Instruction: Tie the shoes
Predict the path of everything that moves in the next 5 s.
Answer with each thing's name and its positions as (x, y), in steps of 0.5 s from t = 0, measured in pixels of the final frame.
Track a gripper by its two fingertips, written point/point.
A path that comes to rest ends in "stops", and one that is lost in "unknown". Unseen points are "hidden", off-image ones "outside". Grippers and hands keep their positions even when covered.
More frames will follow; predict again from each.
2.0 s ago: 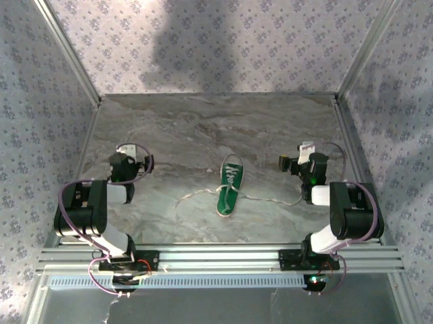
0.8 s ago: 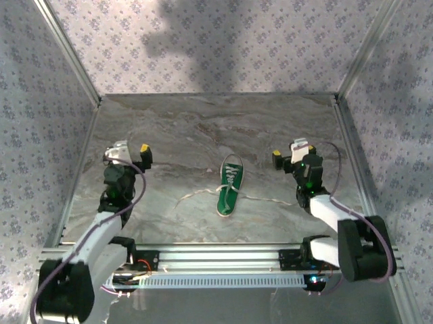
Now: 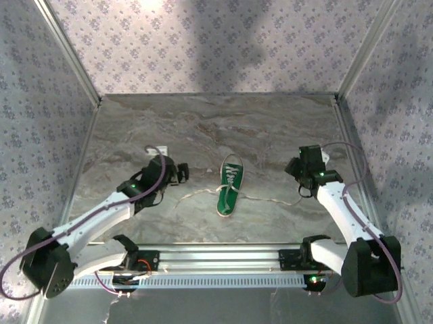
white shoelace: (235, 189) (235, 189) (235, 189) (235, 188) (235, 188) (235, 187) (236, 186) (242, 180) (252, 178) (257, 178) (256, 181)
robot's left gripper: (158, 169)/(182, 166) (188, 174)/(211, 177) (187, 174)/(211, 178) (175, 184)/(197, 187) (165, 202)/(184, 203) (168, 207)/(182, 208) (180, 201)/(180, 202) (205, 175)/(205, 176) (238, 180)/(238, 180) (241, 184)/(241, 184) (242, 185)/(242, 185)
robot's right gripper: (293, 167)/(308, 178) (297, 191)/(307, 196) (296, 192)/(303, 196) (301, 188)/(301, 189) (298, 168)/(298, 168) (292, 167)/(293, 167) (293, 164)/(293, 164) (291, 155)/(291, 155) (301, 157)/(301, 158) (304, 160)/(304, 160) (303, 163)/(303, 163)

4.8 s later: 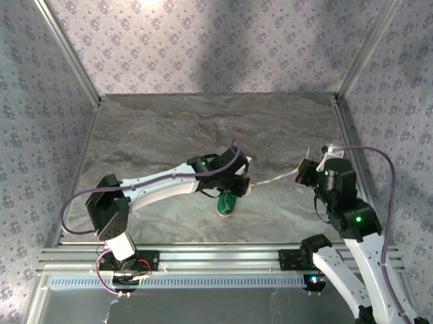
white shoelace: (258, 180) (252, 183) (247, 185) (243, 185) (241, 184) (239, 183) stops
robot's left gripper: (244, 189)/(244, 189) (242, 177)/(242, 177) (250, 180)/(257, 181) (239, 178)/(249, 180) (203, 180)/(215, 178) (202, 187)/(211, 187) (208, 190)/(217, 190) (211, 189)/(219, 189) (210, 191)/(217, 189) (209, 193)/(216, 191) (212, 191)/(220, 189)
robot's right gripper: (304, 161)/(304, 161) (296, 168)/(296, 168) (285, 173)/(285, 173) (284, 173)/(284, 173) (263, 177)/(264, 177) (259, 163)/(259, 163) (246, 160)/(246, 160) (241, 159)/(241, 159) (234, 167)/(234, 166) (233, 171)/(233, 171) (235, 178)/(235, 177)

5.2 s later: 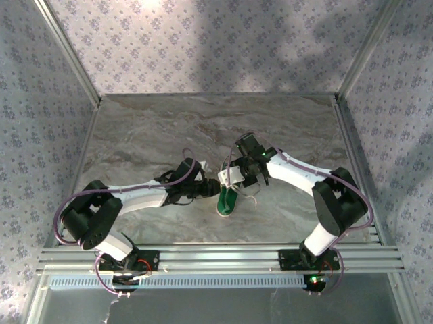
robot's left gripper: (212, 190)/(219, 188) (212, 186)/(219, 184) (213, 183)/(220, 181) (208, 183)/(215, 181) (212, 187)/(217, 186) (218, 190)/(223, 189) (222, 188)/(222, 188) (219, 187)/(219, 187) (216, 189)/(216, 189) stops
robot's right gripper: (234, 177)/(234, 177) (232, 179)/(232, 178) (230, 181)/(230, 180) (227, 183)/(227, 183) (227, 183)/(227, 183) (227, 183)/(227, 183) (227, 184)/(227, 183) (233, 181)/(233, 172) (243, 176)/(251, 173) (252, 199)/(260, 198) (253, 202)/(260, 201)

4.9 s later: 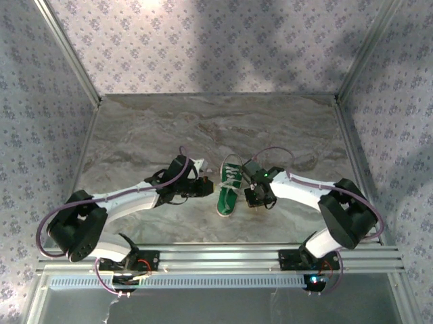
robot's left gripper: (214, 188)/(214, 188) (210, 185)/(210, 185) (182, 174)/(182, 174) (167, 178)/(167, 178) (141, 173)/(141, 173) (131, 182)/(131, 182) (130, 184)/(130, 184) (130, 185)/(148, 177) (190, 170)/(206, 174) (230, 174)/(243, 183) (238, 173)/(244, 177)
robot's right gripper: (252, 201)/(260, 200) (257, 200)/(257, 200) (275, 181)/(275, 181) (292, 176)/(292, 176) (291, 179)/(291, 179) (298, 186)/(298, 186) (298, 186)/(298, 186) (277, 173)/(277, 173) (266, 159)/(266, 159) stops

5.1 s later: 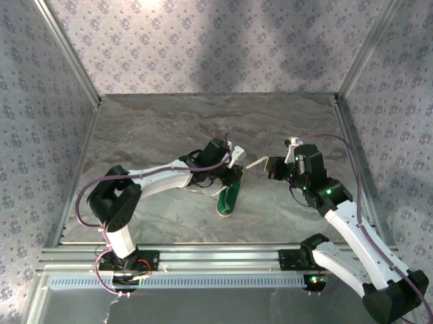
robot's left gripper: (240, 175)/(241, 176) (234, 175)/(234, 175) (227, 177)/(227, 177) (232, 187)/(232, 187) (231, 189)/(231, 189) (230, 197)/(230, 197) (231, 199)/(231, 199) (232, 199)/(232, 199) (232, 199)/(232, 199) (231, 199)/(231, 199) (230, 192)/(230, 192)
robot's right gripper: (268, 160)/(268, 161) (263, 188)/(263, 188) (253, 187)/(264, 186) (255, 153)/(265, 155) (224, 135)/(232, 135) (190, 161)/(196, 158) (182, 185)/(186, 178) (183, 190)/(187, 182) (184, 191)/(187, 184) (181, 181)/(181, 181) (215, 153)/(215, 153)

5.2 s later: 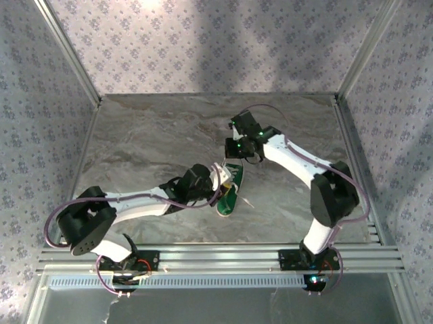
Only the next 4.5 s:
white shoelace: (232, 182) (233, 183) (231, 184) (228, 185) (227, 187) stops
robot's left gripper: (228, 187)/(228, 187) (227, 184)/(227, 184) (228, 180)/(228, 180) (223, 179)/(223, 179) (223, 179)/(223, 179) (223, 180)/(223, 180) stops
robot's right gripper: (227, 152)/(227, 152) (245, 167)/(246, 167) (241, 184)/(242, 184) (215, 206)/(215, 206) (212, 201)/(224, 184) (240, 177)/(252, 173) (225, 179)/(232, 177) (223, 176)/(228, 175) (223, 179)/(225, 179) (228, 178)/(228, 178)

